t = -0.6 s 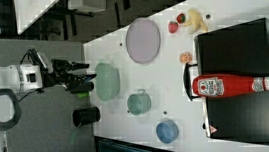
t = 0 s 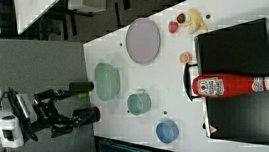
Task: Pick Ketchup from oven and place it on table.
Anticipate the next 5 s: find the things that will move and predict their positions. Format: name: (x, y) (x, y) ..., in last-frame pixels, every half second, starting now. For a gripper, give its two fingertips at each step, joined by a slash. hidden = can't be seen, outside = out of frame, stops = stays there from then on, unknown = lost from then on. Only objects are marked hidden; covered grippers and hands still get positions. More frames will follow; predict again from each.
red ketchup bottle: (230, 86) (230, 86) (230, 86) (230, 86) (199, 73) (167, 62) (132, 67) (140, 74) (157, 78) (163, 79) (164, 77)
black robot gripper: (77, 92)/(93, 112) (126, 85)/(137, 108) (176, 78)/(180, 105) (218, 74)/(216, 98) (189, 65)/(191, 85) (159, 56)/(163, 73) (125, 64)/(131, 76) (134, 72)/(140, 82) (150, 76)/(157, 86) (133, 75)/(140, 89) (101, 71)/(107, 90)

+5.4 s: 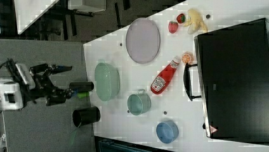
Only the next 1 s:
black robot gripper: (72, 68)/(78, 92) (81, 72)/(88, 93) (90, 75)/(97, 95)

